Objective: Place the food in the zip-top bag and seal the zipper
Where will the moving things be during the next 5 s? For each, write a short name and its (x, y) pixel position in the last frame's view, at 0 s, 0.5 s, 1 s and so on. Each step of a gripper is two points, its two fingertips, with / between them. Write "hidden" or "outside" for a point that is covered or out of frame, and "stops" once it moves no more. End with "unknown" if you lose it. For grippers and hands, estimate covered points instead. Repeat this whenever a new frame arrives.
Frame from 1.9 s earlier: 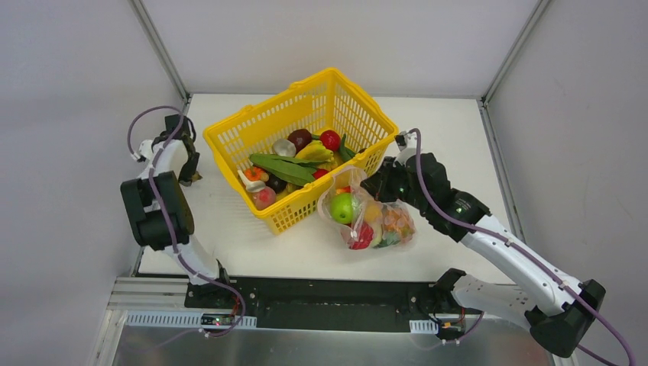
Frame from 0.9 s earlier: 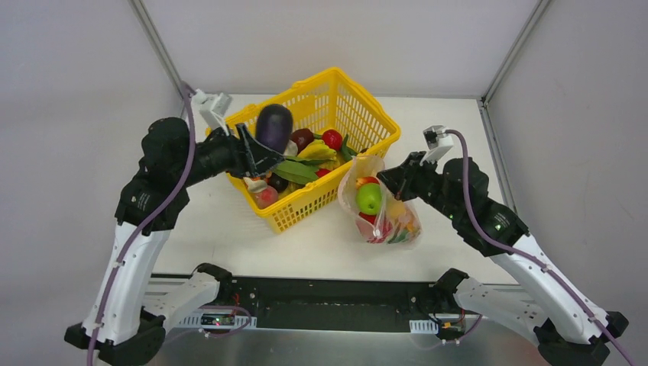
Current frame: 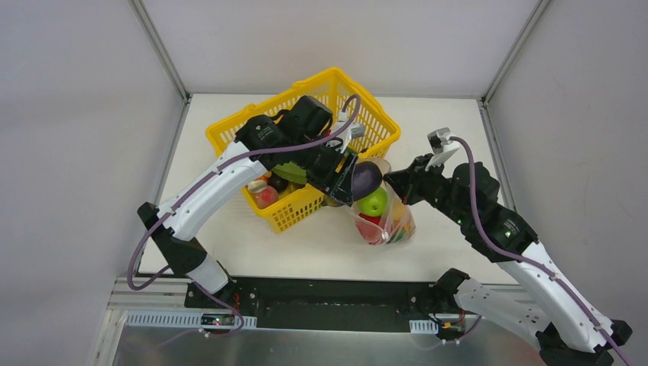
clear zip-top bag of toy food: (382, 204) (386, 215) (396, 227) (391, 220) (393, 203) (398, 193) (405, 187) (410, 181) stops
purple eggplant: (362, 181) (376, 181) (384, 177) (367, 166) (320, 134) (299, 141) (290, 165) (282, 185) stops
robot's left gripper: (341, 195)/(353, 203) (356, 196)/(371, 202) (367, 197)/(381, 202) (347, 184)/(361, 189) (286, 133)/(303, 135) (286, 128)/(317, 135) (337, 122)/(360, 128) (358, 137)/(379, 144) (360, 139)/(378, 149) (358, 147)/(376, 158) (354, 162)/(368, 171)
robot's right gripper: (385, 175)/(385, 175) (383, 182)/(383, 182) (381, 185)/(381, 185) (392, 173)/(392, 173) (406, 170)/(406, 170) (436, 157)/(436, 157) (444, 149)/(444, 149) (435, 150)/(435, 150) (434, 154)/(434, 154) (430, 156)/(430, 156) (429, 157)/(429, 157)

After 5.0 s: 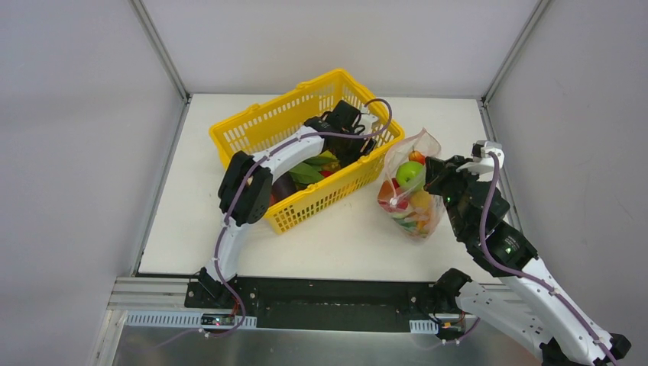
clear zip-top bag of toy food: (411, 185) (410, 185) (406, 190) (408, 193) (410, 196) (409, 197) (409, 198) (409, 198) (407, 189) (386, 195) (391, 188)
dark round plum: hidden hidden (390, 149) (401, 154) (413, 160) (415, 162) (415, 164) (415, 164) (417, 156) (405, 159) (400, 154)
robot's left gripper: (356, 163)/(367, 170) (352, 141)/(366, 150) (382, 145)/(394, 160) (405, 168)/(418, 180) (403, 165)/(423, 185) (399, 158)/(419, 180) (372, 171)/(393, 186) (386, 182)/(390, 184) (386, 175)/(386, 175) (381, 172)/(382, 172) (378, 178)/(378, 178)
robot's right gripper: (428, 157)/(428, 157) (425, 158)/(425, 158) (419, 161)/(419, 161) (416, 166)/(416, 166) (425, 165)/(425, 165) (428, 166)/(428, 166) (428, 165)/(428, 165) (427, 166)/(427, 166) (433, 164)/(433, 164) (424, 163)/(424, 163) (411, 168)/(412, 168)

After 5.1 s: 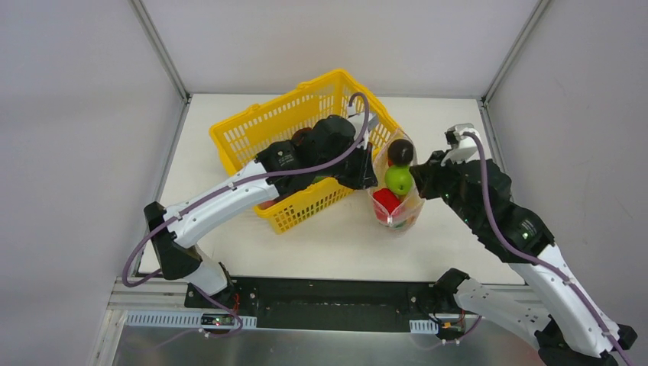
yellow plastic basket: (307, 150) (307, 150) (307, 150) (307, 150) (307, 150) (307, 150) (307, 150) (307, 150) (306, 142) (302, 124) (299, 116)
clear zip-top bag of toy food: (396, 184) (385, 200) (380, 201) (384, 199) (383, 199) (382, 197) (381, 203) (383, 221) (397, 244) (388, 225) (365, 232)
purple eggplant: hidden hidden hidden hidden hidden hidden hidden (282, 185) (282, 185) hidden (267, 140)
dark round plum: (400, 152) (393, 158) (400, 162) (400, 163) (399, 162) (399, 160) (394, 163) (390, 175) (392, 191) (379, 179) (346, 192)
robot's left gripper: (378, 182)/(378, 182) (394, 176)/(394, 176) (393, 172)/(393, 172) (393, 171)/(393, 171) (393, 171)/(393, 171) (393, 169)/(393, 169) (383, 167)/(404, 165) (332, 138)/(361, 153) (341, 200)/(361, 221) (323, 171)/(351, 180) (298, 153)/(328, 162)
robot's right gripper: (410, 167)/(411, 167) (400, 169)/(402, 168) (392, 175)/(416, 171) (406, 195)/(429, 200) (390, 203)/(410, 210) (396, 200)/(400, 201) (399, 201)/(399, 201) (399, 211)/(399, 211) (410, 205)/(410, 205) (398, 210)/(398, 210) (375, 210)/(375, 210)

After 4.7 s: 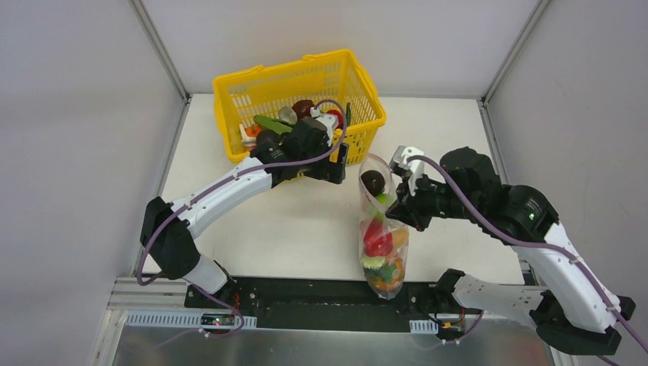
clear zip-top bag of toy food: (384, 227) (347, 236) (340, 240) (344, 237) (348, 233) (348, 230) (350, 226) (351, 222) (349, 220) (346, 218) (342, 220)
dark round plum: (373, 183) (322, 201) (310, 209) (313, 209) (316, 208) (317, 206) (316, 203) (316, 201) (315, 198) (313, 196) (308, 194)
robot's left gripper: (316, 166)/(344, 175) (270, 140)/(303, 153) (331, 162)/(340, 195) (353, 169)/(348, 205) (364, 187)/(354, 222) (359, 194)/(356, 218) (351, 199)/(351, 199) (352, 194)/(352, 194) (347, 190)/(347, 191) (344, 188)/(344, 188) (340, 176)/(349, 198)
robot's right gripper: (387, 212)/(387, 212) (371, 215)/(371, 215) (365, 214)/(365, 214) (375, 218)/(375, 218) (373, 215)/(373, 215) (375, 211)/(375, 211) (374, 214)/(379, 198) (374, 214)/(391, 190) (375, 209)/(382, 198) (376, 206)/(377, 205) (372, 207)/(372, 207)

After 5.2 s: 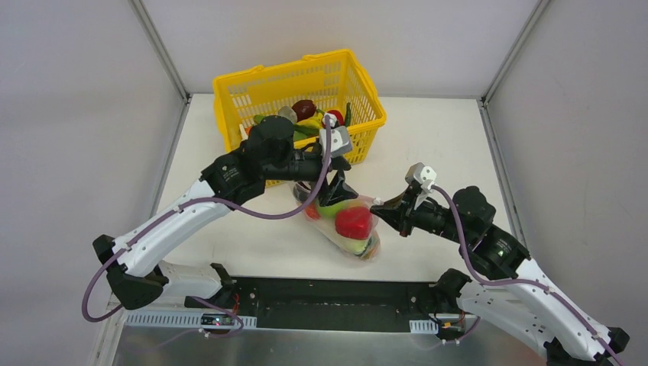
clear zip-top bag of toy food: (340, 220) (339, 219) (339, 219) (339, 219) (342, 221) (344, 218) (344, 218) (350, 218) (358, 216) (371, 205) (389, 181)
dark round plum: (305, 193) (305, 193) (305, 193) (305, 195) (306, 196) (308, 199) (310, 199) (314, 200) (324, 201) (338, 189) (359, 158)
robot's left gripper: (352, 168)/(359, 193) (378, 194)/(378, 214) (382, 197)/(382, 204) (374, 202)/(374, 204) (361, 198)/(361, 200) (360, 196)/(360, 197) (362, 197)/(362, 198) (350, 193)/(350, 195) (325, 188)/(325, 189) (311, 184)/(311, 186) (299, 165)/(318, 193)
robot's right gripper: (370, 208)/(370, 208) (370, 209)/(370, 209) (371, 210)/(371, 210) (373, 210)/(373, 210) (375, 211)/(375, 211) (367, 213)/(373, 202) (367, 203)/(367, 203) (375, 197)/(375, 197) (388, 188)/(388, 188) (395, 183)/(395, 183) (403, 171)/(403, 171)

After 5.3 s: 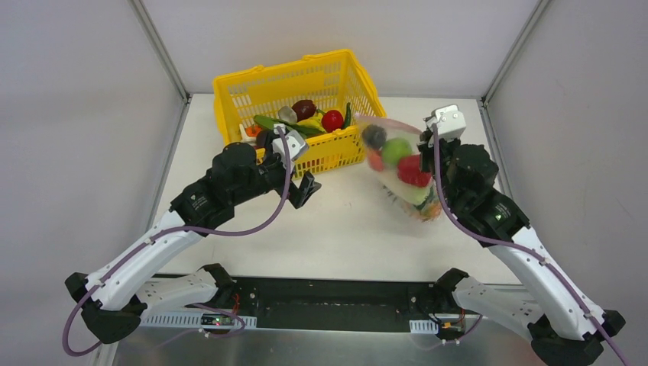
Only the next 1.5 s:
clear zip-top bag of toy food: (402, 165) (392, 200) (371, 230) (368, 235)
dark round plum: (374, 136) (360, 171) (331, 219) (327, 226)
robot's left gripper: (298, 156)/(321, 183) (296, 159)/(320, 185) (295, 159)/(320, 183) (245, 148)/(279, 156)
robot's right gripper: (423, 134)/(423, 134) (379, 195)/(380, 195) (373, 199)/(391, 181) (416, 156)/(448, 163)

